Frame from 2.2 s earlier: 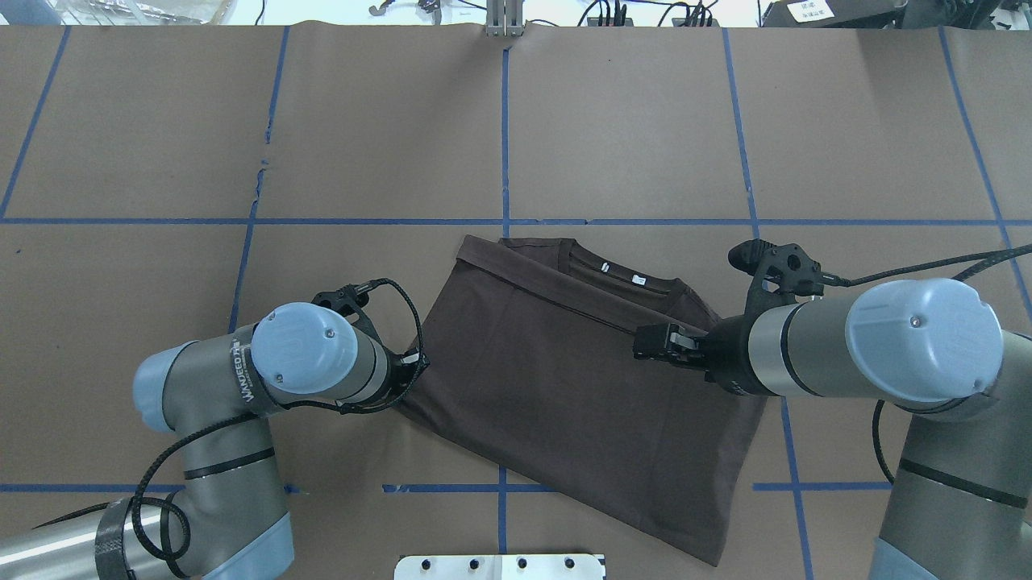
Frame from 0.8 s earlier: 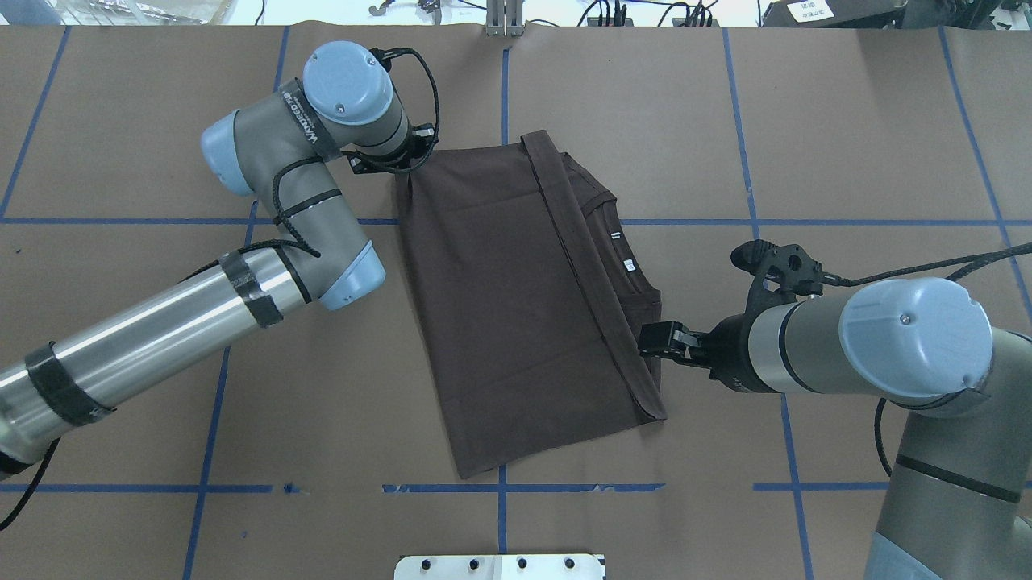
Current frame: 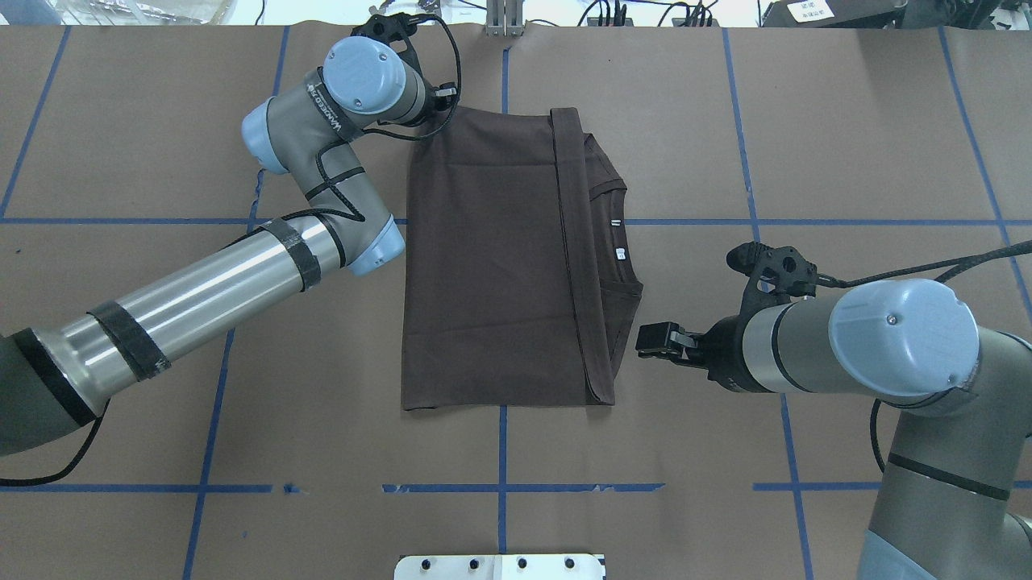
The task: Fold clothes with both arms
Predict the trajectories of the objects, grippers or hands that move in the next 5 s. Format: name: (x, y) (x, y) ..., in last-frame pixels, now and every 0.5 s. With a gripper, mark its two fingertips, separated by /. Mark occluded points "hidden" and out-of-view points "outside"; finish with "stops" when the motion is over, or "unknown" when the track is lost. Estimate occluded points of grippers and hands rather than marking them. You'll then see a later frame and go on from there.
robot's left gripper: (427, 112)/(432, 110) (414, 108)/(459, 96) (384, 136)/(439, 126) (348, 158)/(409, 147) (346, 159)/(407, 148) (347, 161)/(408, 150) stops
robot's right gripper: (643, 349)/(707, 370) (625, 343)/(688, 363) (609, 333)/(673, 346) (582, 346)/(645, 347) (579, 384)/(641, 381) (588, 392)/(649, 387) (592, 394)/(654, 389) (603, 390)/(664, 385) (616, 379)/(678, 373) (637, 379)/(699, 373) (639, 360)/(702, 356)

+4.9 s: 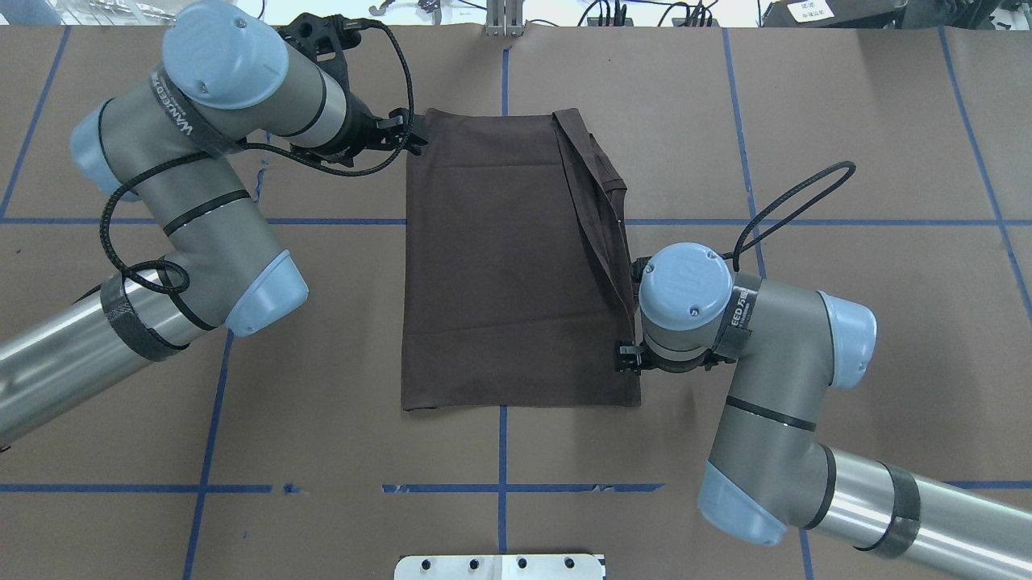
robot's left gripper: (354, 159)/(415, 148) (355, 160)/(417, 150) (330, 138)/(393, 131) (318, 136)/(380, 130) stops
robot's right gripper: (641, 370)/(703, 365) (625, 317)/(688, 312) (583, 271)/(642, 266) (578, 243)/(634, 238) (590, 242)/(646, 237) (608, 234)/(664, 230) (604, 225)/(661, 221) (573, 251)/(630, 244) (581, 266)/(636, 259) (599, 259)/(655, 253) (632, 239)/(688, 233)

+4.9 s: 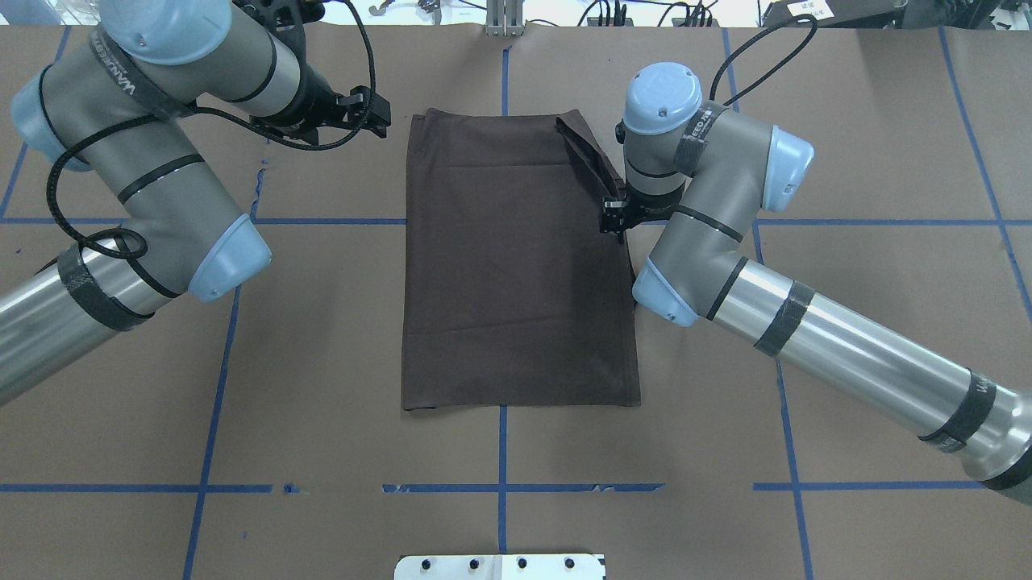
robot's left gripper: (320, 138)/(381, 131) (322, 137)/(385, 130) (325, 136)/(388, 129) (339, 217)/(397, 198) (391, 341)/(441, 305) (399, 399)/(449, 362) (393, 416)/(443, 380) (395, 415)/(439, 383) (408, 407)/(430, 390) (421, 398)/(423, 397) (418, 401)/(421, 400)
robot's right gripper: (624, 241)/(680, 236) (646, 232)/(702, 225) (613, 197)/(670, 191) (594, 211)/(654, 212) (588, 245)/(651, 254) (584, 252)/(647, 263) (583, 254)/(646, 264) (583, 254)/(646, 264) (585, 256)/(648, 265) (588, 258)/(651, 268) (596, 292)/(658, 309)

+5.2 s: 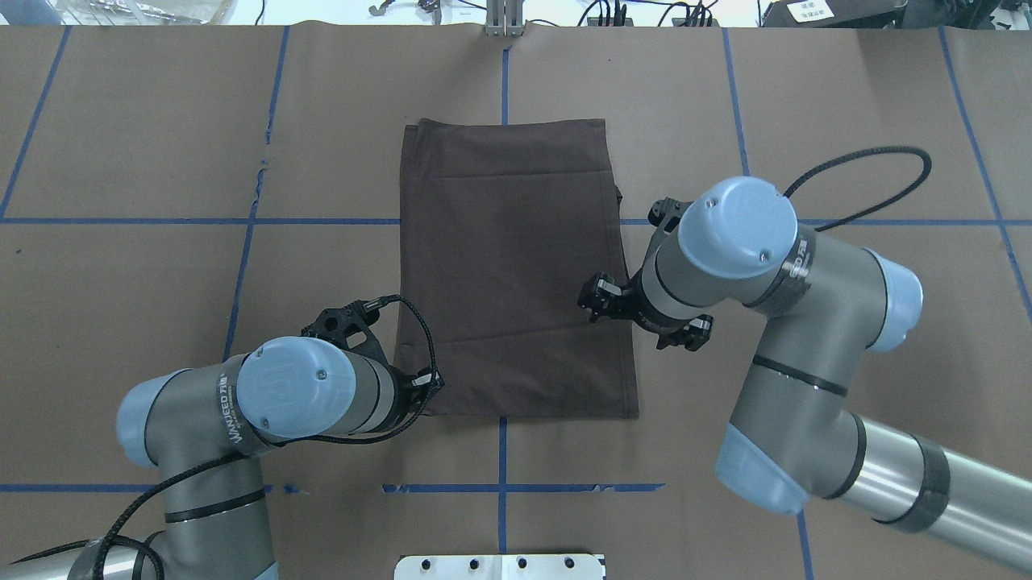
dark brown T-shirt: (514, 272) (513, 273) (513, 274) (513, 274) (513, 274) (513, 275) (513, 275) (516, 275) (517, 275) (514, 291) (505, 339)
robot's left gripper: (415, 402)/(417, 401) (414, 404)/(417, 403) (416, 405)/(419, 404) (419, 404)/(421, 403) (419, 403)/(421, 402) (418, 403)/(421, 402) (418, 401)/(420, 400) (417, 402)/(420, 400) (417, 401)/(420, 400) (419, 413)/(421, 412) (413, 486)/(416, 485)
robot's right gripper: (596, 316)/(657, 340) (582, 373)/(638, 408) (573, 374)/(627, 406) (584, 373)/(637, 404) (594, 383)/(647, 415) (595, 386)/(647, 418) (593, 388)/(640, 416) (603, 392)/(622, 403) (601, 385)/(605, 387) (594, 388)/(597, 390) (601, 435)/(604, 437)

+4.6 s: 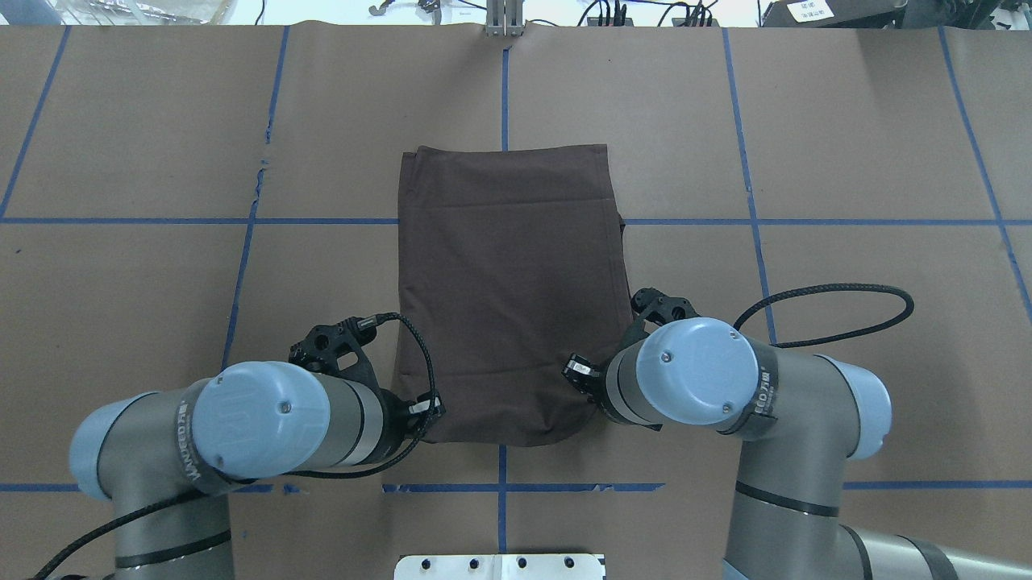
dark brown T-shirt: (513, 296) (503, 351) (500, 320) (503, 297) (505, 283) (505, 273) stops
robot's left gripper: (418, 427)/(420, 426) (412, 494)/(415, 493) (398, 402)/(401, 401) (393, 306)/(395, 304) (394, 255)/(398, 253) (359, 184)/(390, 171) (312, 156)/(370, 138) (65, 78)/(132, 88) outside outside outside
robot's right gripper: (595, 396)/(598, 399) (599, 442)/(603, 445) (581, 364)/(585, 366) (580, 272)/(583, 274) (572, 227)/(575, 229) (569, 164)/(599, 183) (604, 117)/(655, 145) (835, 97)/(906, 102) outside outside outside

